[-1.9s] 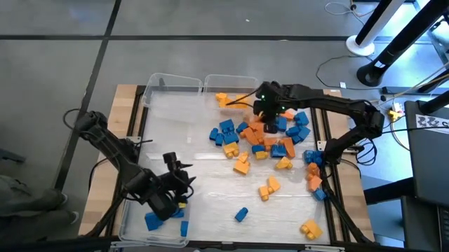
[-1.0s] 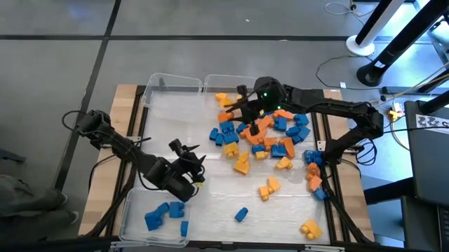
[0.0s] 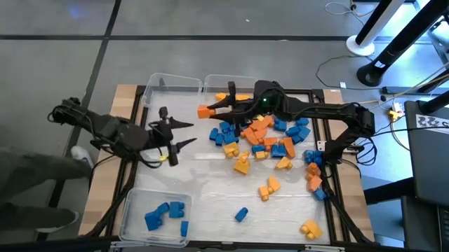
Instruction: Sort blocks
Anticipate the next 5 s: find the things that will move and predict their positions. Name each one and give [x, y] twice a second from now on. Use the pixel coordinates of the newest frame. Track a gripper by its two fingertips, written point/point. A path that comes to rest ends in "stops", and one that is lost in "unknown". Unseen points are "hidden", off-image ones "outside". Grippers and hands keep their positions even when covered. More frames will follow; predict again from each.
small orange block: [206, 112] [206, 113] [206, 114] [207, 116] [207, 116] [204, 115] [196, 110] [181, 90] [172, 78] hidden hidden
robot's left gripper: [194, 125]/[197, 137] [194, 118]/[197, 131] [200, 117]/[203, 130] [206, 116]/[209, 126] [209, 120]/[209, 120] [209, 121]/[209, 121] [197, 113]/[197, 113] [177, 88]/[178, 88] [175, 83]/[175, 83] [181, 89]/[181, 90] [177, 92]/[178, 94]
robot's right gripper: [209, 116]/[207, 110] [208, 116]/[207, 109] [209, 119]/[208, 112] [209, 120]/[208, 113] [209, 121]/[208, 114] [210, 123]/[207, 112] [217, 107]/[217, 92] [239, 111]/[237, 98] [245, 116]/[242, 103] stops

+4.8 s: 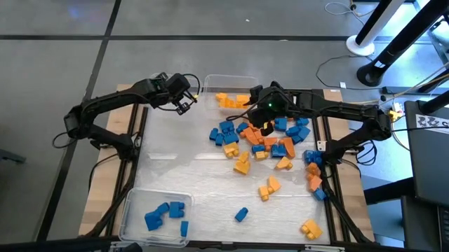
robot's left gripper: [178, 92]/[179, 93] [175, 92]/[178, 96] [173, 90]/[177, 94] [170, 94]/[175, 98] [183, 118]/[185, 123] [194, 139]/[195, 145] [201, 150]/[201, 156] [204, 153]/[204, 159] stops
robot's right gripper: [247, 118]/[244, 105] [247, 118]/[244, 105] [249, 119]/[246, 107] [251, 120]/[247, 108] [258, 134]/[253, 121] [259, 157]/[252, 145] [250, 173]/[249, 160] [245, 174]/[246, 162] [241, 170]/[243, 159] stops

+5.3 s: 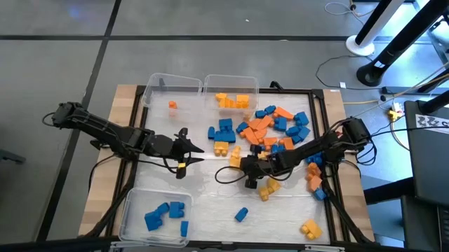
large yellow block: [236, 162] [235, 162] [235, 162] [234, 162] [233, 163] [233, 164] [233, 165] [234, 165] [237, 166] [241, 167] [246, 158]
robot's left gripper: [204, 153]/[204, 159] [212, 159]/[212, 165] [228, 166]/[227, 173] [231, 168]/[230, 174] [231, 165]/[230, 171] [231, 160]/[230, 165] [231, 160]/[230, 163] [232, 161]/[232, 161] [232, 163]/[232, 163] [237, 163]/[237, 163] [243, 161]/[243, 161]
robot's right gripper: [242, 168]/[242, 164] [241, 169]/[241, 165] [240, 169]/[241, 165] [238, 171]/[239, 167] [237, 172]/[238, 168] [237, 174]/[237, 170] [237, 175]/[237, 171] [236, 175]/[236, 171] [236, 170]/[236, 166] [241, 164]/[241, 160] [253, 152]/[253, 148]

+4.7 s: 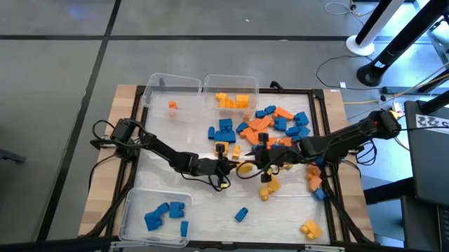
large yellow block: [244, 167] [247, 151] [243, 119] [231, 88] [231, 93] [228, 99] [227, 102] stops
robot's left gripper: [240, 163]/[240, 163] [244, 154]/[244, 154] [239, 112]/[239, 112] [227, 90]/[227, 91] [225, 89]/[229, 92] [225, 89]/[229, 92] [228, 92]/[232, 96] [230, 95]/[234, 99] [230, 95]/[234, 99] [232, 99]/[236, 104] [233, 102]/[237, 106]
robot's right gripper: [245, 160]/[245, 155] [257, 147]/[258, 143] [262, 149]/[262, 145] [271, 148]/[271, 143] [285, 148]/[286, 144] [296, 155]/[298, 151] [300, 158]/[301, 154] [297, 150]/[299, 147] [294, 151]/[297, 148] [295, 153]/[298, 151] [285, 157]/[288, 155]

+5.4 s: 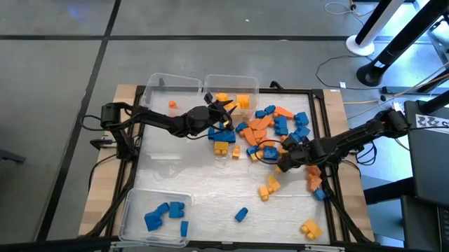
sloped orange block: [286, 143] [286, 143] [286, 143] [285, 143] [283, 141] [283, 141] [283, 141] [281, 142] [273, 142] [259, 139] [236, 128]
robot's left gripper: [233, 102]/[237, 106] [233, 102]/[237, 106] [233, 102]/[237, 107] [233, 102]/[237, 107] [233, 102]/[237, 107] [233, 102]/[237, 107] [234, 102]/[237, 107] [235, 106]/[239, 112] [226, 112]/[229, 118] [209, 116]/[211, 122] [206, 118]/[208, 124]
robot's right gripper: [282, 153]/[285, 151] [283, 155]/[285, 152] [284, 158]/[285, 154] [282, 152]/[282, 149] [281, 149]/[281, 145] [279, 145]/[279, 142] [278, 143]/[278, 143] [275, 145]/[275, 145] [273, 144]/[273, 144] [260, 141]/[260, 141] [231, 129]/[231, 129]

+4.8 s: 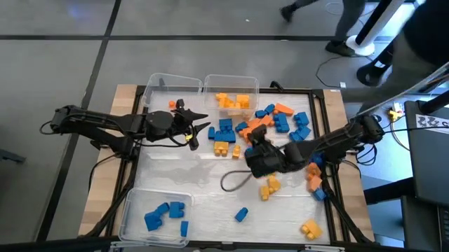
sloped orange block: [246, 134] [220, 119] [194, 104] [183, 102] stops
robot's left gripper: [208, 116]/[211, 122] [199, 122]/[201, 128] [199, 124]/[200, 130] [198, 125]/[200, 131] [198, 125]/[200, 131] [192, 130]/[193, 135] [198, 135]/[200, 141] [214, 144]/[214, 150] [213, 138]/[212, 143] [213, 134]/[212, 139] [213, 132]/[212, 137]
robot's right gripper: [247, 134]/[247, 134] [211, 110]/[211, 110] [192, 98]/[192, 98] [183, 96]/[184, 94] [183, 99]/[184, 91] [201, 101]/[200, 93] [238, 104]/[235, 95] [253, 133]/[249, 125] [259, 143]/[256, 136] [260, 154]/[256, 146] [257, 155]/[254, 148]

